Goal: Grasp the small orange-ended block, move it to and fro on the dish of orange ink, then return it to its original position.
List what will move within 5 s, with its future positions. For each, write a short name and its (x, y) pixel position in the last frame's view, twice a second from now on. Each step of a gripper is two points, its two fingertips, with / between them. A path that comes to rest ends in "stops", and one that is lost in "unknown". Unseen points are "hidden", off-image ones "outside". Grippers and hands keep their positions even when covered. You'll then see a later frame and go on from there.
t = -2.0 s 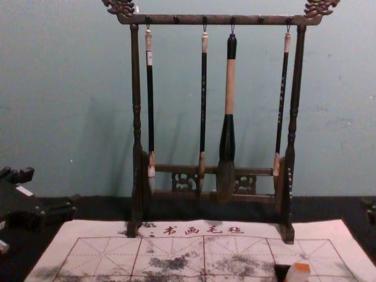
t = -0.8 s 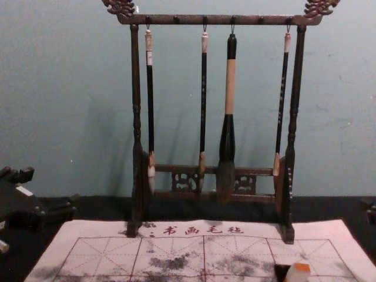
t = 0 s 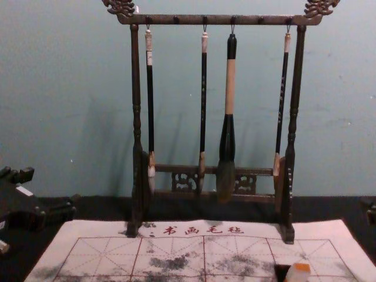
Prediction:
small orange-ended block: (297, 274) (297, 274) (297, 274) (297, 274) (297, 274) (297, 274) (297, 274) (297, 273) (296, 271) (295, 263) (304, 234)
robot's right gripper: (365, 200)/outside (352, 212)/outside (343, 259)/(355, 209) outside/(314, 231) outside/(292, 240) outside/(288, 236) outside/(287, 239) (286, 273)/(287, 252) (289, 266)/(289, 258) (290, 250)/(291, 242) (299, 217)/(299, 210)

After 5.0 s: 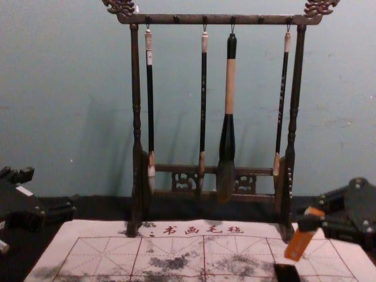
small orange-ended block: (304, 234) (261, 217) (222, 256) (214, 268) (212, 272) (216, 274) (225, 275) (233, 278) (230, 281) (207, 281) (193, 277)
robot's right gripper: (299, 217)/(299, 210) (257, 200)/(257, 194) (215, 240)/(215, 233) (203, 262)/(202, 254) (201, 268)/(200, 259) (204, 273)/(202, 264) (214, 274)/(212, 266) outside/(221, 276) outside outside (179, 279)/(177, 270)

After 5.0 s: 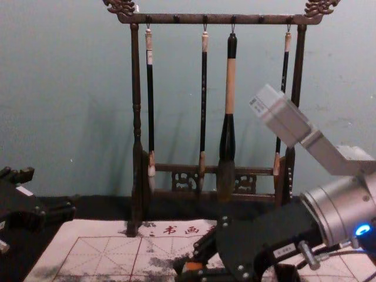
small orange-ended block: (193, 277) (199, 271) (212, 273) (226, 277) (226, 280) (209, 281) (198, 279) (202, 277) (210, 276) (220, 277) (222, 279)
robot's right gripper: (179, 279)/(177, 270) (184, 265)/(183, 257) (201, 266)/(200, 258) (215, 280)/(213, 271) outside outside outside/(181, 278) (186, 279)/(185, 270) (199, 276)/(197, 267) (208, 278)/(206, 269) outside/(213, 280)

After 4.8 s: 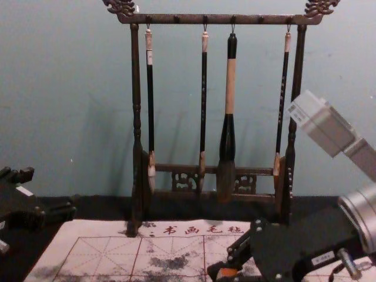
small orange-ended block: (226, 278) (217, 280) (208, 281) (199, 281) (195, 278) (202, 276) (212, 276) (211, 272) (242, 260) (273, 248) (303, 236)
robot's right gripper: outside/(211, 275) outside outside outside outside/(179, 274) (188, 278)/(187, 269) (199, 276)/(198, 267) (199, 269)/(198, 260) (215, 228)/(214, 220) (262, 215)/(261, 206) (296, 222)/(295, 214)

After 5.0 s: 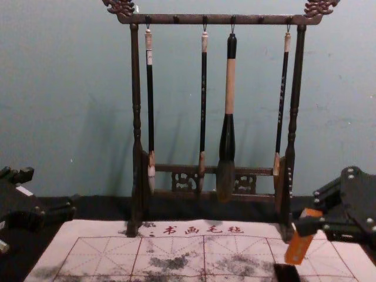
small orange-ended block: (303, 236) (302, 247) (296, 251) (294, 258) (293, 264) (292, 270) (292, 273) (294, 274) (296, 274) stops
robot's right gripper: (296, 222)/(295, 214) (295, 234)/(294, 226) (290, 236)/(288, 228) (287, 250)/(286, 242) (282, 263)/(281, 255) (282, 263)/(281, 255) (280, 273)/(277, 246) outside/(277, 234) (279, 195)/(297, 157) (323, 183)/(363, 165) (325, 225)/(367, 211)

